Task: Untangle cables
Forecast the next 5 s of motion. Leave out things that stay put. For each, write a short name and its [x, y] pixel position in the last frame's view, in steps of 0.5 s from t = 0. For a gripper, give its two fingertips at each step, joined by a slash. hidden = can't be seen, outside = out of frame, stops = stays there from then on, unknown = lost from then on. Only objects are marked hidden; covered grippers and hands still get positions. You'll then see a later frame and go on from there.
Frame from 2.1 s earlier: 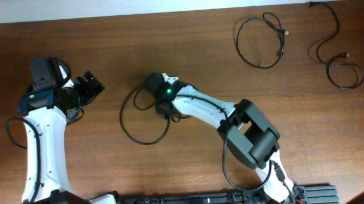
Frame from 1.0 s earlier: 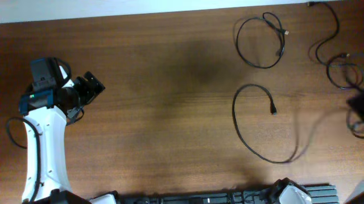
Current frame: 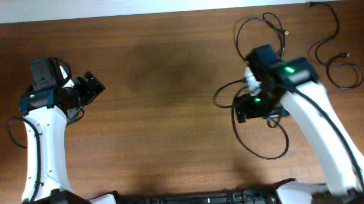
black looped cable: [260, 125] [260, 125] [259, 126] [258, 128] [247, 134] [271, 134] [307, 119] [315, 119] [328, 125] [338, 129] [338, 130]
robot's right gripper: [240, 117]/[269, 113] [238, 106]/[265, 104] [234, 108]/[257, 102] [234, 121]/[255, 116] [219, 128]/[241, 119] [257, 106]/[257, 106] [333, 96]/[333, 96] [305, 81]/[322, 95] [307, 96]/[308, 97] [341, 107]/[343, 108] [350, 67]/outside

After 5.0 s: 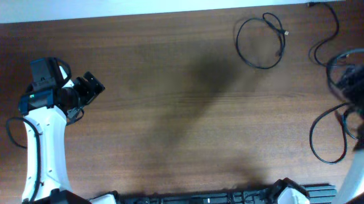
robot's left gripper: [82, 106]/[102, 85] [82, 106]/[102, 85] [82, 106]/[102, 85] [82, 106]/[102, 85] [82, 106]/[102, 85] [86, 90]/[108, 73] [99, 125]/[125, 119] [91, 124]/[121, 120] [96, 121]/[127, 120] stops
robot's right gripper: [350, 67]/outside [278, 114]/[314, 109] [264, 101]/[296, 93] [250, 111]/[280, 103] [250, 113]/[279, 107] stops

